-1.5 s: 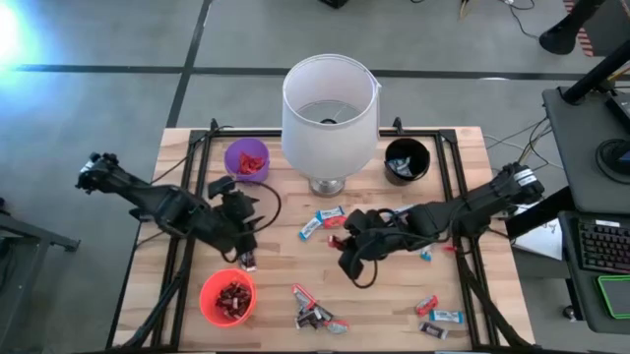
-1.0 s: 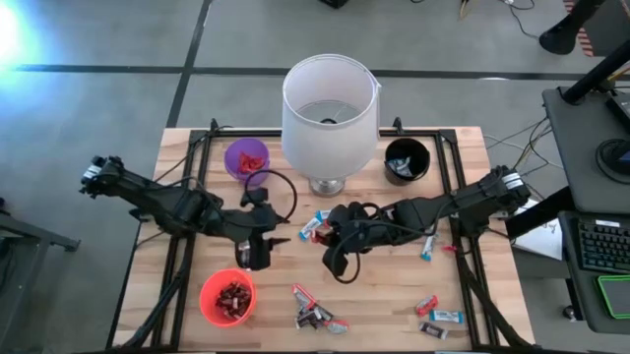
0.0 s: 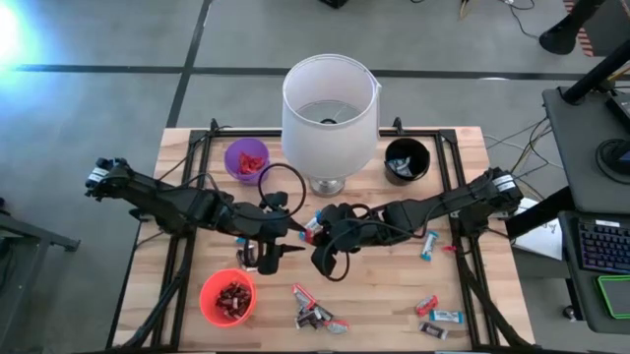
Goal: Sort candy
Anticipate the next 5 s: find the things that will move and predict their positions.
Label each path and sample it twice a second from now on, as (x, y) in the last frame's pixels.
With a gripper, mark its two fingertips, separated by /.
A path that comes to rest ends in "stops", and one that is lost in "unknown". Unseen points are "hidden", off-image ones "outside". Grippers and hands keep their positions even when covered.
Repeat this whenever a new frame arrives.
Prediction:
red candy bar: (310, 236) (309, 237) (309, 237) (308, 238) (296, 235) (283, 227) (267, 199) (251, 171) (246, 161) stops
robot's left gripper: (307, 232)/(305, 248) (305, 227)/(304, 242) (308, 230)/(306, 245) (307, 238)/(307, 239) (306, 238)/(306, 238) (280, 226)/(280, 226) (248, 194)/(248, 194) (240, 163)/(240, 163) (241, 151)/(241, 151) (243, 149)/(244, 153) (247, 157)/(248, 162)
robot's right gripper: (308, 240)/(309, 240) (307, 245)/(307, 245) (307, 245)/(308, 245) (307, 245)/(308, 245) (306, 248)/(309, 242) (321, 271)/(326, 262) (345, 266)/(351, 257) (345, 266)/(351, 257) (344, 266)/(350, 257) (344, 265)/(350, 257) (352, 260)/(359, 251)

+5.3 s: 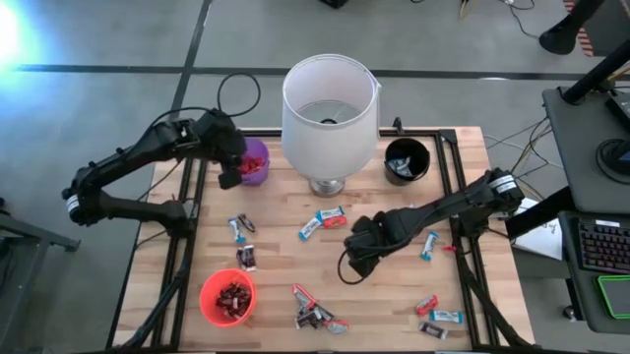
red candy bar: hidden hidden hidden hidden hidden hidden hidden hidden (385, 214) (348, 223) (313, 229)
robot's left gripper: (243, 155)/(245, 160) (237, 155)/(238, 160) (238, 155)/(239, 160) (242, 155)/(243, 160) (242, 155)/(244, 160) (243, 155)/(244, 160) (242, 156)/(243, 161) (239, 156)/(242, 167) (247, 173)/(248, 183) (243, 195)/(241, 205) (245, 204)/(241, 214)
robot's right gripper: (370, 256)/(377, 248) (388, 251)/(395, 243) (413, 236)/(422, 231) (415, 223)/(423, 220) (417, 224)/(425, 220) (421, 224)/(426, 222) (422, 221)/(423, 221) (416, 219)/(417, 218) (389, 226)/(390, 226) (350, 235)/(351, 234) (318, 239)/(319, 238)

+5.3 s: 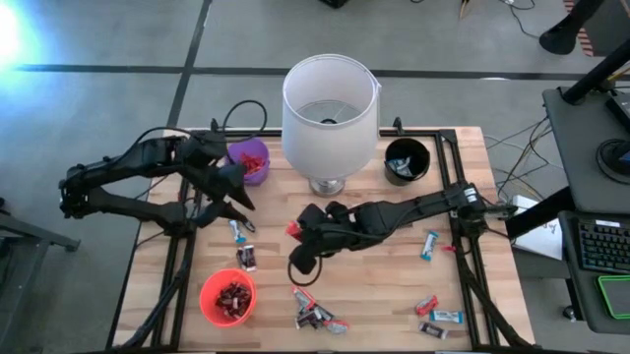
red candy bar: (294, 231) (279, 223) (278, 221) (277, 218) (277, 218) (273, 217) (257, 201) (245, 171) (237, 156) (238, 156) (242, 159)
robot's left gripper: (253, 211)/(247, 221) (264, 211)/(259, 222) (274, 212)/(269, 223) (279, 215)/(274, 224) (278, 219)/(277, 221) (273, 220)/(272, 223) (255, 201)/(254, 204) (243, 166)/(243, 169) (233, 152)/(234, 154) (231, 148)/(233, 154) (237, 157)/(240, 165)
robot's right gripper: (300, 236)/(301, 236) (283, 229)/(283, 228) (282, 225)/(283, 224) (282, 223)/(283, 222) (281, 225)/(284, 221) (282, 242)/(288, 231) (320, 246)/(328, 235) (340, 242)/(347, 231) (342, 243)/(347, 231) (342, 243)/(348, 231) (345, 255)/(349, 243)

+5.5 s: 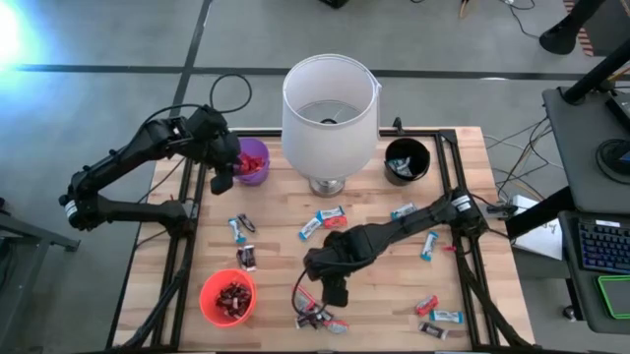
robot's right gripper: (329, 284)/(330, 271) (319, 303)/(317, 290) (319, 314)/(318, 301) (321, 316)/(321, 303) (320, 315)/(324, 304) (326, 319)/(329, 308) (324, 318)/(328, 307) (323, 312)/(327, 303) (326, 305)/(327, 303) (326, 305)/(327, 304) (334, 301)/(335, 300)

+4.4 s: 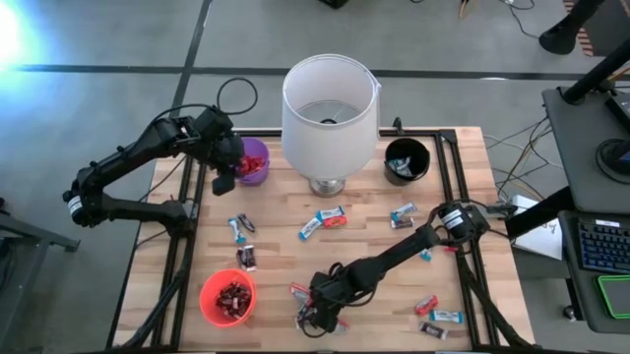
brown candy bar: hidden hidden hidden hidden hidden (269, 215) (266, 211) (266, 211) (267, 211) (266, 212) (257, 221)
robot's left gripper: (243, 168)/(244, 176) (242, 171)/(242, 179) (248, 195)/(244, 204) (262, 195)/(259, 205) (260, 205)/(256, 214) (264, 204)/(261, 215) (266, 210)/(263, 220) (266, 212)/(264, 218) stops
robot's right gripper: (325, 306)/(325, 305) (333, 302)/(334, 301) (310, 285)/(311, 284) (289, 248)/(289, 247) (279, 224)/(280, 223) (273, 221)/(274, 220) (273, 218)/(274, 217) (273, 218)/(273, 217) (272, 221)/(273, 220) (271, 222)/(272, 221) (269, 228)/(271, 224)

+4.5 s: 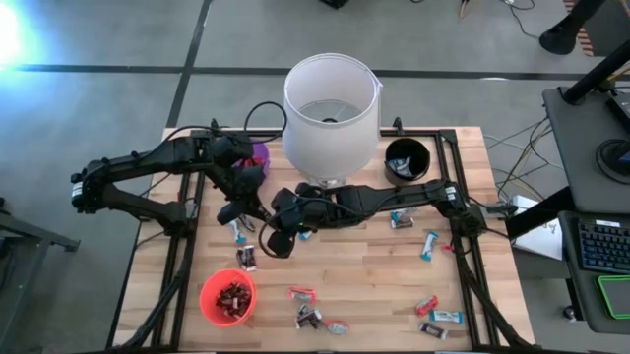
brown candy bar: (266, 212) (257, 221) (249, 231) (240, 242) (231, 259) (219, 286) (228, 291) (232, 291) stops
robot's left gripper: (265, 216)/(264, 217) (264, 216)/(263, 218) (253, 221)/(252, 223) (233, 237)/(232, 239) (225, 252)/(224, 255) (213, 279)/(213, 282) (221, 286)/(221, 288) (221, 284)/(221, 290) (230, 265)/(231, 273) (243, 247)/(244, 255) (238, 243)/(240, 250)
robot's right gripper: (271, 222)/(272, 221) (269, 228)/(271, 224) (285, 234)/(289, 226) (305, 242)/(309, 234) (316, 248)/(319, 240) (340, 254)/(341, 245) (346, 260)/(348, 251) (348, 263)/(348, 253) (325, 280)/(323, 270) (321, 291)/(318, 282) (317, 305)/(313, 296)

